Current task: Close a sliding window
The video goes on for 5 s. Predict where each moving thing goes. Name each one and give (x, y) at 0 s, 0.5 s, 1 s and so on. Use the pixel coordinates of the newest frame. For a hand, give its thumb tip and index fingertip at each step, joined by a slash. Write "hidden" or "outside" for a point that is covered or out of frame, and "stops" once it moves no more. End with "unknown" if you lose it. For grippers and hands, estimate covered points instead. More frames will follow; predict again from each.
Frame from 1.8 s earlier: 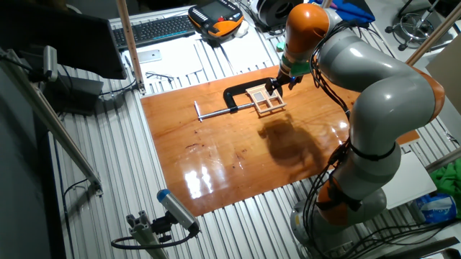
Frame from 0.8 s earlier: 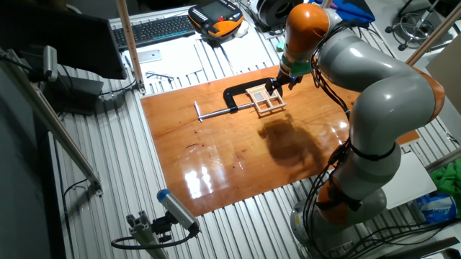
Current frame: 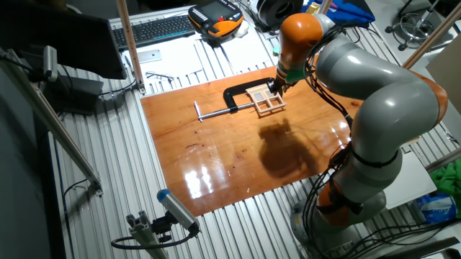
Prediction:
pen: (160, 75) (160, 75) (160, 75) (160, 75) (160, 75) (160, 75) (160, 74) (164, 62) (170, 41) (172, 31) (172, 20)
hand: outside outside outside outside outside outside (149, 66)/(148, 72) (157, 55)/(155, 60) (167, 34)/(165, 38) (173, 28)/(171, 33) (174, 18)/(172, 22)

